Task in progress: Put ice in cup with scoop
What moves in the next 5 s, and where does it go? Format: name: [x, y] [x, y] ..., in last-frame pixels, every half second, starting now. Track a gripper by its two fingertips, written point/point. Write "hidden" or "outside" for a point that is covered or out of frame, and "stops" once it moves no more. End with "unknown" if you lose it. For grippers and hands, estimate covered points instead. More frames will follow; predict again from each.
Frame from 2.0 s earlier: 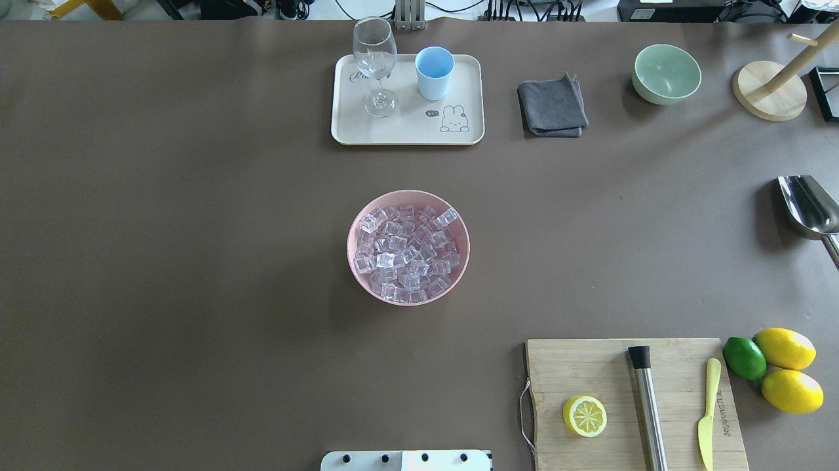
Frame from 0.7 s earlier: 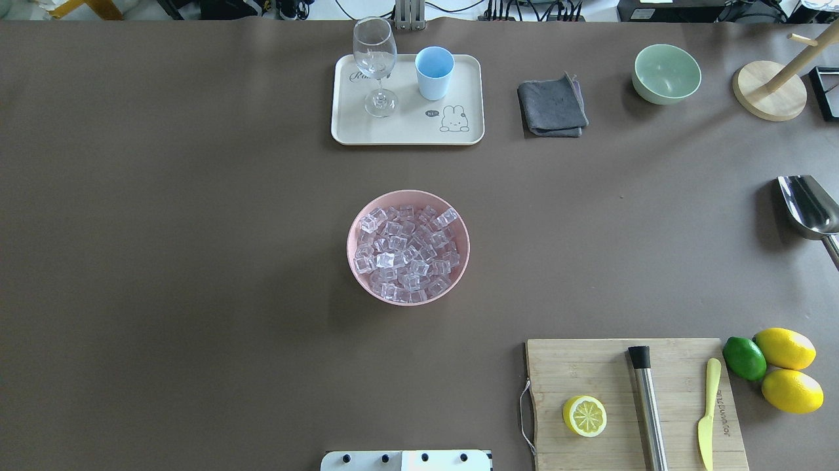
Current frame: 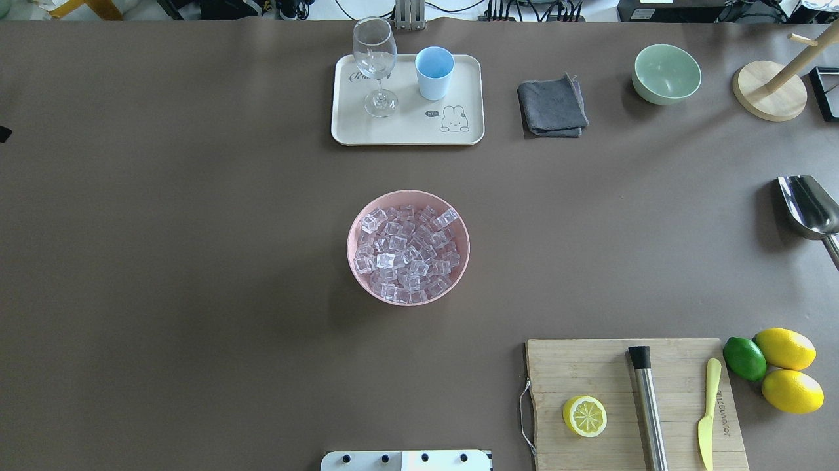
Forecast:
metal scoop: [815, 221] [815, 221] [815, 221] [815, 221] [814, 221] [810, 219] [804, 214] [802, 203] [803, 191] [800, 171] [795, 143]
robot's left gripper: outside/[12, 136] [119, 142]/[139, 183] [210, 190]/[218, 236] [267, 226]/[268, 274] [301, 244]/[300, 293] [321, 251]/[319, 299] [337, 253]/[333, 301] [341, 236]/[337, 283] [345, 237]/[343, 282] [346, 245]/[346, 290] [348, 249]/[348, 294]
robot's right gripper: outside outside [818, 258]/outside [812, 266]/outside [824, 268]/[836, 267] [823, 268]/[834, 266] [817, 265]/[827, 262] [823, 252]/[833, 249] [829, 239]/[838, 234] [830, 231]/outside [831, 195]/outside

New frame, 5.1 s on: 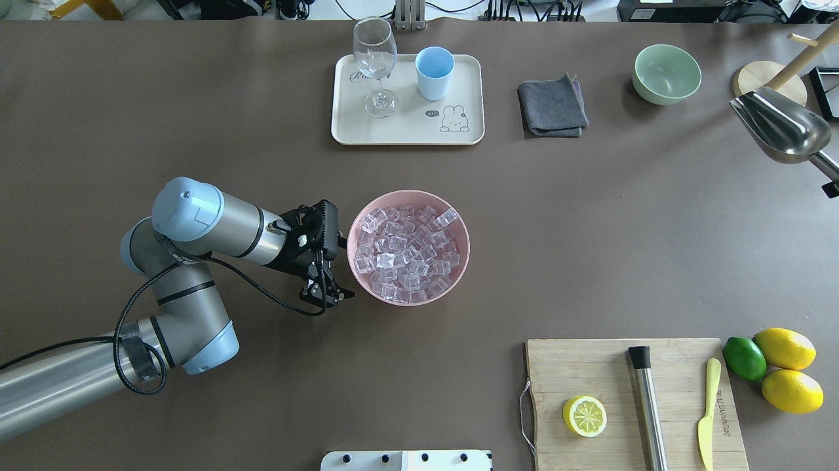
metal scoop: [794, 139] [687, 163] [597, 191] [550, 215] [531, 221] [515, 224] [509, 225] hidden [476, 238] [470, 248] [463, 249]
robot's right gripper: [827, 192]/[838, 186] [743, 202]/[751, 193] [639, 231]/[646, 220] [609, 253]/[615, 241] [583, 242]/[588, 229] [580, 239]/[583, 225] [557, 226]/[559, 212] [537, 226]/[539, 212] [532, 243]/[533, 229] [526, 251]/[526, 237] [514, 249]/[515, 236]

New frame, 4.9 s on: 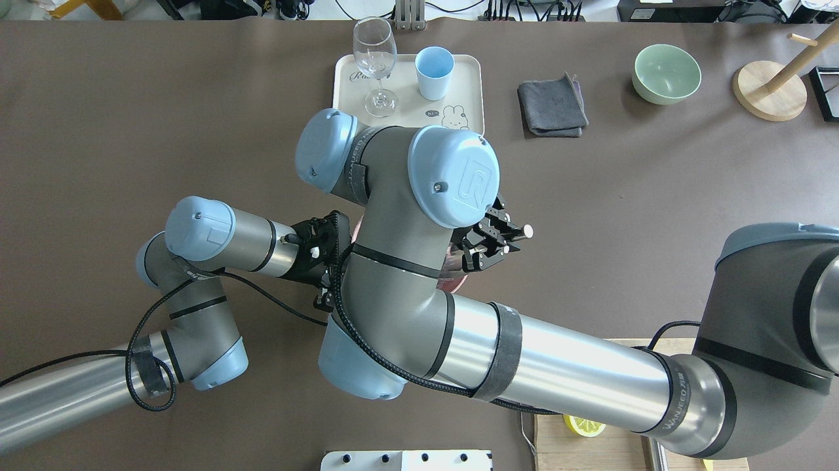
metal scoop: [463, 249] hidden hidden [459, 253] [459, 241] [458, 232] [456, 225] [458, 222] [465, 220] [479, 207] [520, 148]
clear ice cube: hidden [372, 216] [376, 212] [379, 208] [375, 207] [375, 201] [372, 198] [363, 199] [341, 198] [323, 192] [323, 192]
small cluster of clear ice cubes: hidden hidden hidden [412, 240] [412, 229] [414, 219] [411, 211] [411, 205] [415, 199] [431, 184] [479, 123]
robot's left gripper: [361, 252]/[362, 299] [361, 253]/[361, 299] [360, 253]/[361, 299] [361, 253]/[362, 299] [367, 250]/[368, 297] [370, 249]/[371, 296] [370, 249]/[371, 296] [369, 248]/[370, 294] [367, 243]/[370, 289] [364, 239]/[368, 285] [362, 233]/[367, 279]
robot's right gripper: [515, 249]/[515, 235] [510, 252]/[511, 239] [509, 258]/[511, 245] [518, 265]/[521, 252] [517, 257]/[520, 245] [516, 255]/[520, 243] [509, 254]/[513, 243] [510, 256]/[515, 244] [513, 259]/[519, 247] [528, 251]/[534, 239] [564, 199]/[572, 190]

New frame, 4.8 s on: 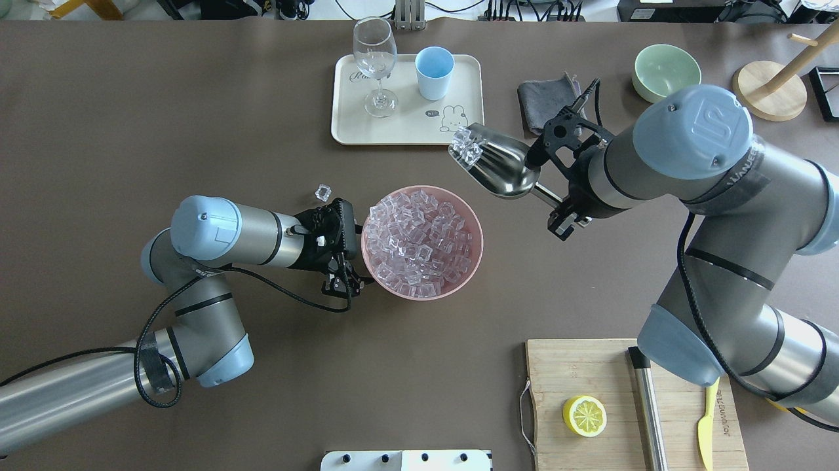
metal scoop: [510, 171] [536, 110] [519, 61] [494, 56] [484, 65] [475, 56] hidden hidden hidden hidden hidden
small cluster of clear ice cubes: [467, 147] [499, 85] [487, 37] [461, 36] [454, 54] [449, 48] hidden hidden hidden [433, 68] [434, 68]
robot's left gripper: [363, 234]/[367, 280] [356, 230]/[360, 276] [316, 235]/[320, 283] [262, 220]/[266, 266] [195, 175]/[210, 217] [124, 145]/[156, 177] [75, 147]/[111, 174] outside outside outside outside
robot's right gripper: [552, 220]/[560, 210] [571, 162]/[580, 154] [548, 105]/[557, 98] [518, 93]/[527, 86] [523, 101]/[530, 94] [527, 88]/[534, 79] [526, 77]/[533, 69] [521, 79]/[529, 71] [529, 81]/[535, 72] [538, 79]/[544, 69] [552, 81]/[559, 71]

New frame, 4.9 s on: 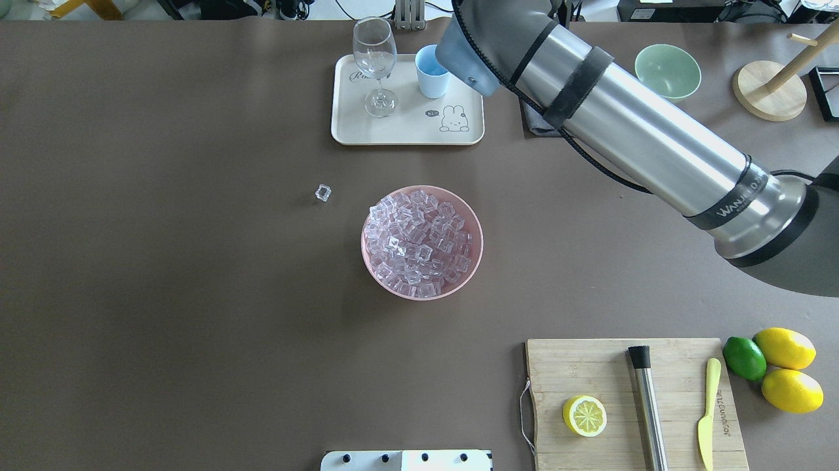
metal scoop: hidden [633, 99] [707, 131] [779, 176] [803, 197] [816, 212] [817, 217] [816, 220] [810, 222] [801, 226] [792, 229]
robot's right gripper: [546, 80]/[552, 70] [631, 119]/[640, 110] [726, 183]/[739, 180] [788, 230]/[801, 230] [822, 258]/[834, 257] [828, 265]/outside [827, 268]/outside [827, 269]/[838, 269] [820, 269]/[831, 269] [811, 269]/[823, 268] [805, 268]/[831, 267]

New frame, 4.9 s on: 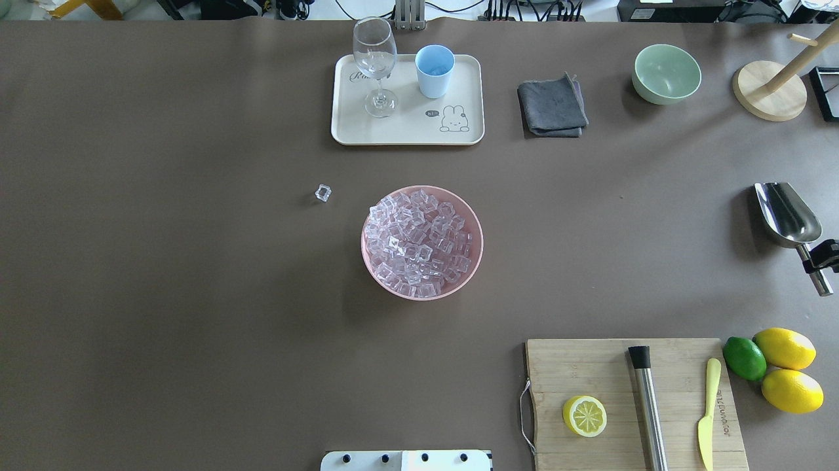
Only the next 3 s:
robot's right gripper: [804, 268]/[830, 267] [816, 260]/outside outside outside outside outside outside

